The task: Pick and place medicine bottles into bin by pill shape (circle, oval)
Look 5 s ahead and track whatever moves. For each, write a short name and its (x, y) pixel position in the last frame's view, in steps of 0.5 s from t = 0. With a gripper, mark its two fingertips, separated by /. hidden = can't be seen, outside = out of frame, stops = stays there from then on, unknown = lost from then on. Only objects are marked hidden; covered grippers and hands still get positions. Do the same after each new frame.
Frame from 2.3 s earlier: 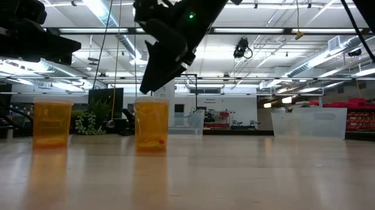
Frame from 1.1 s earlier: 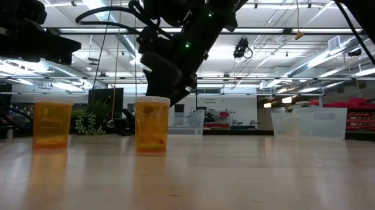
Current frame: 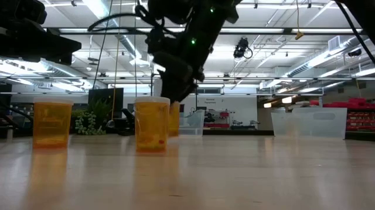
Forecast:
amber pill bottle with white cap: (169, 118) (173, 96) (175, 99) (176, 99) (175, 97) (169, 98) (163, 98) (164, 104) (173, 117) (181, 121) (186, 124)
robot's right gripper: (161, 111)/(170, 109) (167, 87)/(175, 85) (172, 95)/(179, 94) (165, 89)/(172, 91) (177, 94)/(183, 95) (168, 97)/(175, 98) (156, 77)/(163, 79) (158, 99)/(165, 100) (168, 111)/(175, 112) (176, 115)/(182, 115) (180, 117)/(187, 116)

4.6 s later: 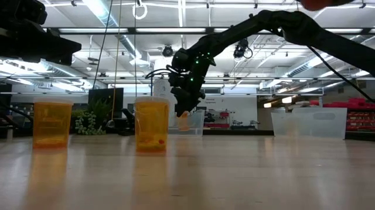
robot's right gripper: (178, 116)/(184, 115) (179, 117)/(187, 116) (177, 113)/(184, 110) (164, 99)/(171, 96) (144, 92)/(150, 93) (133, 95)/(133, 98) (137, 108)/(136, 109) (146, 124)/(144, 124) (148, 123)/(148, 123) (154, 100)/(156, 101) (162, 93)/(165, 94)

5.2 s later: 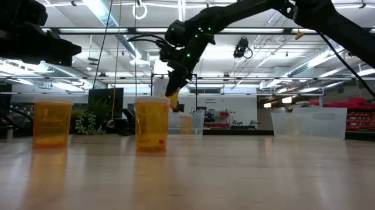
amber pill bottle with white cap: (172, 97) (181, 108) (191, 119) (193, 122) stops
robot's right gripper: (167, 95)/(170, 96) (179, 107)/(183, 107) (189, 119)/(194, 119) (187, 119)/(191, 120) (186, 119)/(191, 120) (184, 118)/(189, 118) (184, 115)/(189, 114) (166, 105)/(170, 105) (147, 94)/(149, 97) (137, 77)/(137, 85) (128, 84)/(128, 91)

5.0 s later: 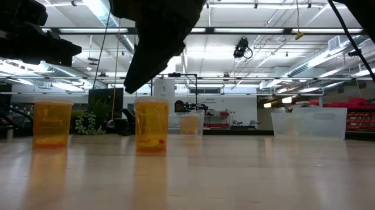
amber pill bottle with red pill: (152, 124) (152, 124) (154, 124) (153, 115) (145, 96) (146, 87) (152, 88) (156, 98) (160, 108) (165, 113) (172, 121)
robot's right gripper: (128, 84)/(128, 91) (141, 111)/(140, 114) (153, 116)/(149, 118) (153, 111)/(152, 113) (142, 92)/(144, 94) (140, 79)/(143, 80) (146, 79)/(149, 79) (153, 89)/(157, 88) (155, 105)/(160, 104) (160, 109)/(165, 109) (168, 116)/(172, 117)

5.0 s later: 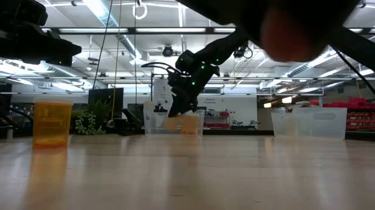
amber pill bottle with red pill: (173, 122) (171, 122) (162, 115) (161, 120) (160, 123) stops
robot's left gripper: (80, 51)/(78, 50) (80, 51)/(78, 50) (80, 51)/(78, 50) (80, 51)/(78, 50) (80, 51)/(78, 50) (80, 51)/(78, 50) (80, 51)/(78, 50) (80, 51)/(78, 50) (80, 51)/(78, 50) (82, 29)/(80, 27) (79, 41)/(77, 39)
robot's right gripper: (168, 117)/(173, 118) (167, 118)/(171, 118) (158, 110)/(161, 110) (158, 116)/(161, 116) (157, 115)/(161, 115) (157, 107)/(161, 108) (142, 92)/(145, 94) (145, 84)/(147, 84) (170, 38)/(171, 42) (216, 46)/(214, 52) (245, 50)/(238, 56)

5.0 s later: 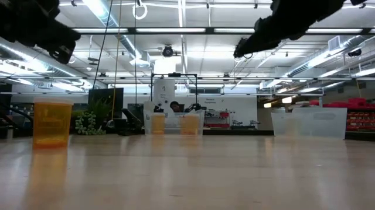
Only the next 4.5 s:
amber pill bottle with white cap: (52, 123) (52, 123) (52, 123) (53, 123) (58, 123) (113, 100) (154, 87) (170, 78) (178, 88) (174, 98)
robot's left gripper: (79, 37)/(78, 35) (52, 90)/(38, 85) (50, 106)/(18, 103) (65, 113)/(32, 113) (71, 111)/(54, 111) (120, 93)/(111, 90) (157, 80)/(157, 79) (170, 71)/(172, 72) (175, 81)/(178, 83) (175, 92)/(176, 94)
robot's right gripper: (244, 48)/(237, 55) (252, 53)/(242, 59) (252, 53)/(243, 60) (252, 54)/(243, 60) (252, 55)/(243, 61) (252, 54)/(244, 62) (258, 68)/(250, 74) (251, 65)/(246, 72) (246, 65)/(246, 72) (248, 67)/(247, 74)

